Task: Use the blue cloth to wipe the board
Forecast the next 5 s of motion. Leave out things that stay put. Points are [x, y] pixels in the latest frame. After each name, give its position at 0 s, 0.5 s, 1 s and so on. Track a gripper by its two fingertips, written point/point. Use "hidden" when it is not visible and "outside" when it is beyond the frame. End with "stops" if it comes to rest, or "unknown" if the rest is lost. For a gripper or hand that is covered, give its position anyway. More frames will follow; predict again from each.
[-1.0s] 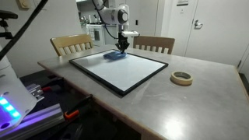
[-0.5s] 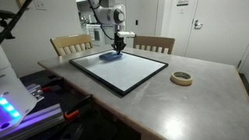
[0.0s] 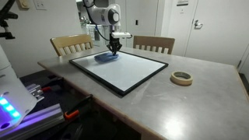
blue cloth: [106, 57] [104, 58] [102, 60] [99, 61] [96, 63] [92, 63] [88, 62] [86, 62] [84, 61] [84, 59] [85, 59]
gripper: [115, 56]/[115, 56] [112, 57]/[112, 57] [112, 59]/[111, 59] [109, 60]/[109, 60] [106, 62]/[106, 62] [103, 62]/[102, 62] [99, 61]/[98, 61] [96, 60]/[96, 60] [95, 59]/[94, 59] stops

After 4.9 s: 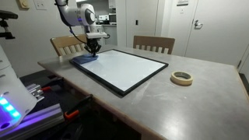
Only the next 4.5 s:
blue cloth: [85, 59] [90, 58] [98, 57] [102, 56] [102, 54] [108, 53] [110, 53] stops
gripper: [95, 57]/[95, 58] [99, 56]/[98, 57] [107, 56]/[106, 56] [111, 55]/[111, 55] [107, 53]/[107, 53] [116, 52]/[116, 52] [119, 52]/[118, 52] [120, 51]/[118, 52] [119, 49]/[114, 51] [117, 43]/[111, 46]

